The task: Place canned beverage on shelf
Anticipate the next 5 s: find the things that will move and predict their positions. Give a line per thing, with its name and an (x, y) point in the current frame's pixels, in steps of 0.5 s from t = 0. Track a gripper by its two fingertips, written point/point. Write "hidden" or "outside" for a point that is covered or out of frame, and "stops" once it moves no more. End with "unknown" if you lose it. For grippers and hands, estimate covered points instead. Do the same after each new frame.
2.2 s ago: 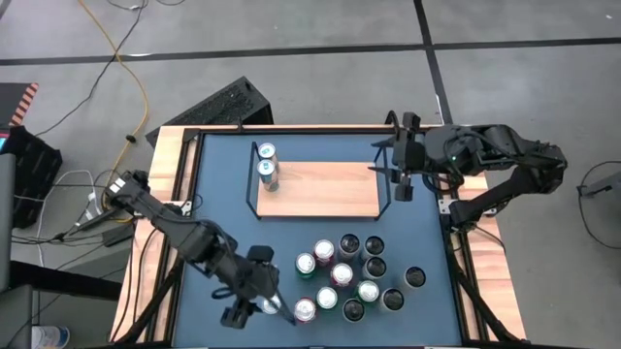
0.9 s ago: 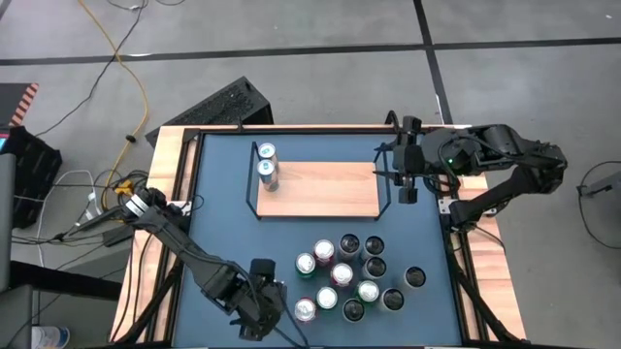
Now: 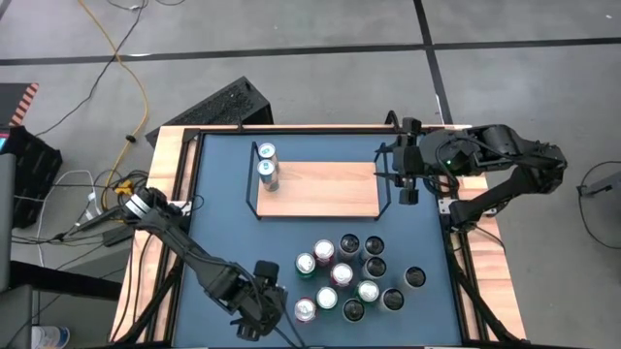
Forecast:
robot's left gripper: (276, 294)/(269, 318) (278, 293)/(272, 314) (275, 296)/(272, 313) (275, 282)/(275, 301) (270, 241)/(274, 258) (270, 194)/(273, 211) (267, 184)/(271, 199) (264, 186)/(267, 200) (265, 182)/(268, 197) (265, 186)/(269, 200) (266, 187)/(270, 203)
robot's right gripper: (374, 172)/(376, 153) (375, 172)/(376, 153) (375, 172)/(376, 153) (374, 172)/(376, 153) (374, 171)/(376, 152) (373, 167)/(377, 148) (372, 158)/(377, 140) stops

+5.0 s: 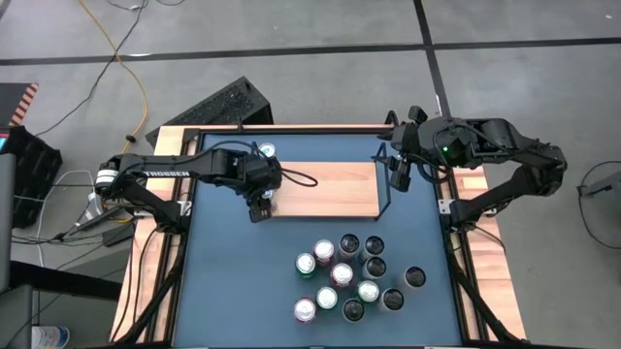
robot's left gripper: (266, 187)/(270, 203) (266, 186)/(270, 203) (263, 175)/(268, 193) (268, 199)/(270, 204) (272, 218)/(272, 218) (269, 211)/(269, 211) (269, 215)/(269, 215) (270, 216)/(270, 216) (268, 207)/(268, 207) (267, 200)/(267, 200) (266, 196)/(266, 196)

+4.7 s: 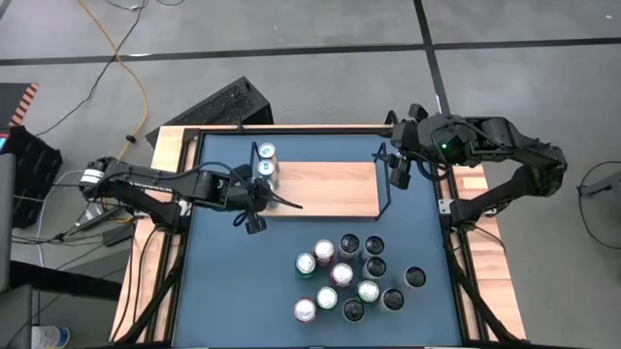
robot's left gripper: (266, 199)/(266, 199) (266, 195)/(266, 195) (271, 202)/(271, 202) (275, 216)/(275, 225) (247, 224)/(245, 236) (219, 226)/(215, 239) (222, 223)/(219, 236) (260, 220)/(258, 234) (310, 213)/(306, 225) (333, 219)/(325, 239) (353, 224)/(344, 248)
robot's right gripper: (372, 153)/(378, 136) (372, 153)/(378, 136) (372, 159)/(376, 141) (372, 180)/(374, 158) (339, 209)/(341, 187) (338, 243)/(340, 223) (346, 250)/(349, 231) (356, 257)/(358, 237) (370, 244)/(373, 223) (380, 229)/(386, 208) (380, 227)/(386, 206)

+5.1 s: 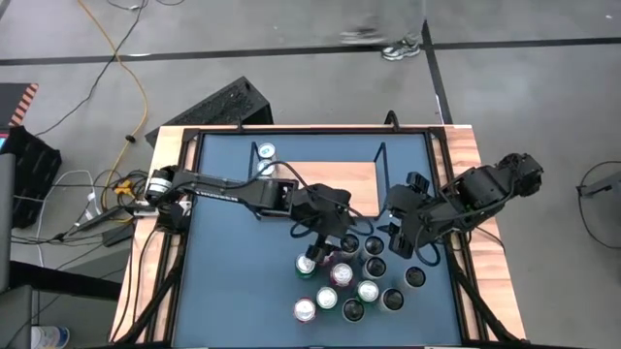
white can with black lid: (348, 249) (348, 249) (348, 249) (348, 249) (346, 243) (338, 220) (323, 182) (312, 161) (306, 156) (301, 152) (299, 153)
robot's left gripper: (357, 226)/(348, 249) (361, 233)/(352, 256) (361, 236)/(352, 258) (358, 238)/(350, 257) (354, 236)/(348, 251) (351, 220)/(344, 236) (328, 164)/(324, 181) (318, 141)/(316, 156) (293, 118)/(293, 136) (300, 132)/(300, 149) (301, 141)/(300, 156)
robot's right gripper: (380, 227)/(386, 206) (379, 227)/(386, 207) (379, 227)/(386, 207) (379, 227)/(385, 207) (379, 227)/(385, 207) (381, 226)/(388, 205) (385, 223)/(392, 202) (384, 219)/(392, 199) (383, 217)/(391, 197) stops

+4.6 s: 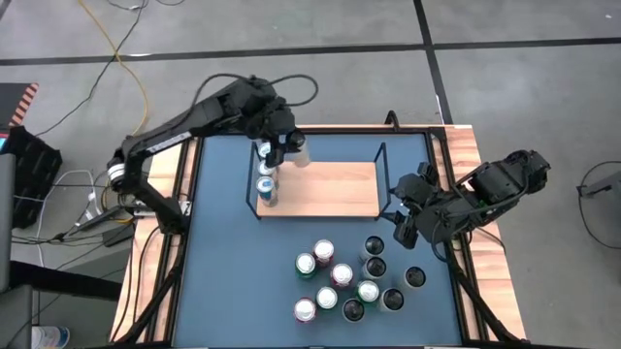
robot's left gripper: (300, 133)/(301, 148) (301, 142)/(300, 157) (300, 139)/(299, 153) (299, 142)/(298, 156) (297, 141)/(297, 156) (296, 142)/(296, 158) (295, 142)/(295, 159) (296, 140)/(296, 157) (299, 132)/(298, 150) (324, 168)/(318, 190) (366, 202)/(361, 225)
robot's right gripper: (382, 213)/(390, 193) (382, 213)/(390, 193) (381, 212)/(390, 192) (381, 212)/(390, 192) (381, 212)/(390, 192) (381, 212)/(390, 192) (381, 212)/(390, 192) (382, 212)/(390, 192) (382, 212)/(390, 192) (391, 203)/(399, 182) (409, 191)/(416, 170)

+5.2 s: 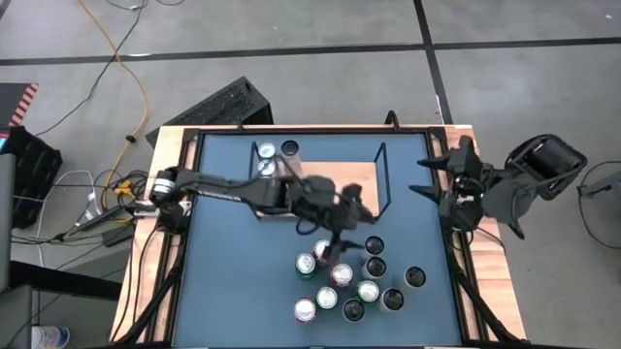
robot's left gripper: (376, 225)/(369, 249) (360, 266)/(349, 289) (306, 199)/(305, 227) (294, 195)/(294, 222) (294, 196)/(294, 223) (293, 195)/(294, 222) (292, 193)/(294, 219) stops
robot's right gripper: (411, 183)/(419, 162) (407, 219)/(413, 200) (413, 279)/(418, 258) (405, 295)/(415, 278) (404, 313)/(417, 298) (393, 318)/(407, 306) (392, 326)/(405, 313) (398, 326)/(410, 312) (394, 319)/(408, 300) (380, 333)/(394, 309) (380, 323)/(396, 302)

